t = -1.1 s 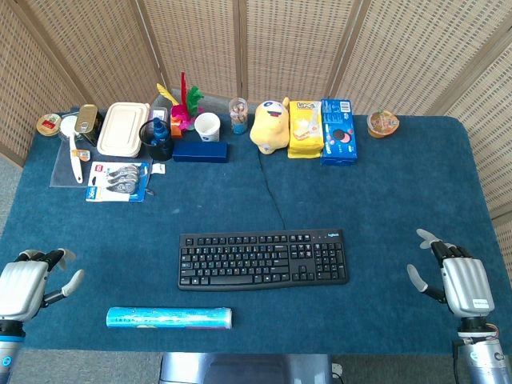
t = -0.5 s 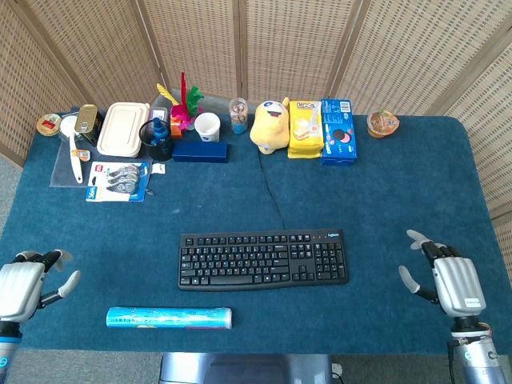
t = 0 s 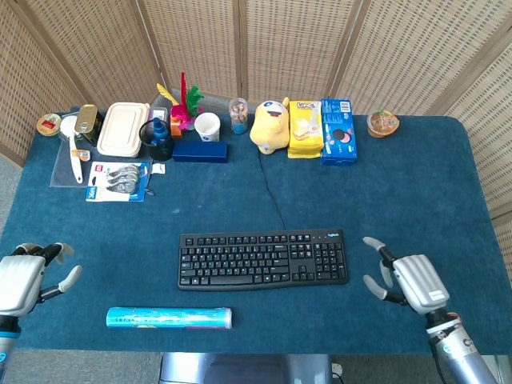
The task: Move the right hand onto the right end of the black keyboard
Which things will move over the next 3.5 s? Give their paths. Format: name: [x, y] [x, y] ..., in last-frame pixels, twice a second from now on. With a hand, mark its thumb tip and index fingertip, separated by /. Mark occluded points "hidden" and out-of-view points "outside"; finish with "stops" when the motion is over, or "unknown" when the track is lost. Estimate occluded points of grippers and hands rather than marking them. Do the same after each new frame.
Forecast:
left robot hand: [80, 266]/[74, 253] [88, 263]/[80, 250] [89, 262]/[82, 249] [89, 262]/[81, 250] [87, 262]/[79, 250] [86, 263]/[78, 252] [85, 267]/[78, 255] [78, 272]/[71, 260]
right robot hand: [365, 276]/[363, 238] [334, 288]/[334, 268] [324, 291]/[326, 274] [318, 286]/[323, 271] [314, 285]/[320, 271] [313, 286]/[320, 271] [329, 268]/[331, 245] [364, 256]/[368, 225]

